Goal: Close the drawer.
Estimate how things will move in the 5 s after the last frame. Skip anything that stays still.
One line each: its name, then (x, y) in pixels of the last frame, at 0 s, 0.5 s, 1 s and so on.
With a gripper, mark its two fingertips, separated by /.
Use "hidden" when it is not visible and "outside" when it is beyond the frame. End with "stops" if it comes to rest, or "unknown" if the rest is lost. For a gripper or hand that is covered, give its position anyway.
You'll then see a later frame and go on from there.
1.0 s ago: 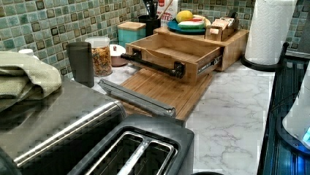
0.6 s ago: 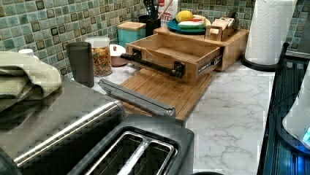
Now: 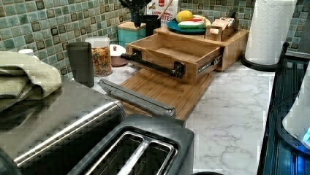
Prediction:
wooden drawer with black handle: (173, 56) (173, 56) (173, 56) (174, 56) (175, 55) (182, 51) (193, 46) (198, 44) stops
black robot gripper: (137, 27)/(139, 27) (133, 45)/(135, 45) (136, 61)/(138, 60) (142, 67)/(144, 67) (147, 65)/(149, 64) (156, 60)/(158, 59) (170, 53)/(172, 52) (178, 50)/(180, 49) stops

